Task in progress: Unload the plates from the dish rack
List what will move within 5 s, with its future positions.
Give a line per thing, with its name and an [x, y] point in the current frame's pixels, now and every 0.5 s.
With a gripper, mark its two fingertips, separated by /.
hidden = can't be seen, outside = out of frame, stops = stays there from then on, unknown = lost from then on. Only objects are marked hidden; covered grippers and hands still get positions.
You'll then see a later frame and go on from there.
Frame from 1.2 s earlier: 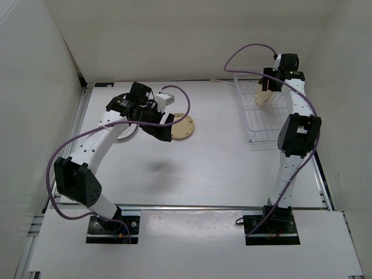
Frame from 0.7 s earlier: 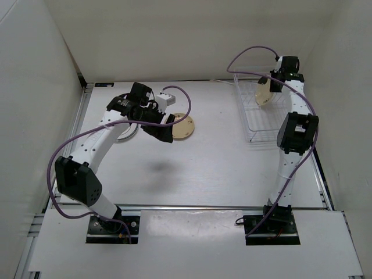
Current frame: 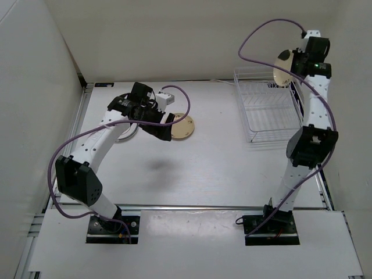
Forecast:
cream plate with dark patch: [283, 69] [246, 108] [221, 130] [201, 135] [186, 132] [182, 131] [180, 129] [180, 123] [179, 121] [178, 124] [175, 126]
robot's left gripper: [156, 131]/[170, 138] [143, 119]/[158, 122] [161, 137]/[169, 138] [164, 138]/[172, 136] [164, 137]/[171, 136] [168, 135]/[171, 133] [168, 133]/[169, 132] [169, 129]/[169, 129] [168, 118]/[169, 118] [168, 127]/[169, 127] [165, 128]/[174, 124]
robot's right gripper: [294, 69]/[295, 69] [261, 100]/[262, 100] [232, 137]/[232, 137] [212, 132]/[212, 132] [195, 128]/[195, 128] [191, 127]/[192, 127] [187, 127]/[192, 126] [221, 107]/[235, 106] [230, 105]/[245, 104] [228, 107]/[244, 106] [227, 109]/[242, 108]

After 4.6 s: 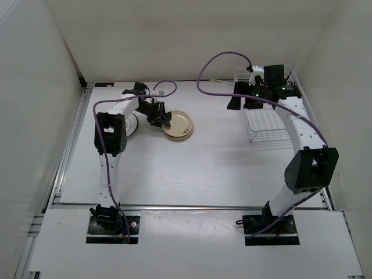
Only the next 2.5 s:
cream plate with dark patch: [177, 124] [175, 126] [170, 125] stops
cream plate with small motifs: [178, 127] [175, 127] [170, 127] stops
robot's left gripper: [166, 128]/[171, 126] [164, 128]/[175, 125] [157, 124]/[172, 125] [155, 118]/[170, 122] [148, 109]/[164, 114] [96, 110]/[117, 109]
robot's right gripper: [228, 107]/[243, 106] [226, 110]/[241, 110] [226, 113]/[241, 113] [229, 116]/[245, 115] [239, 117]/[257, 115] [259, 117]/[281, 117]

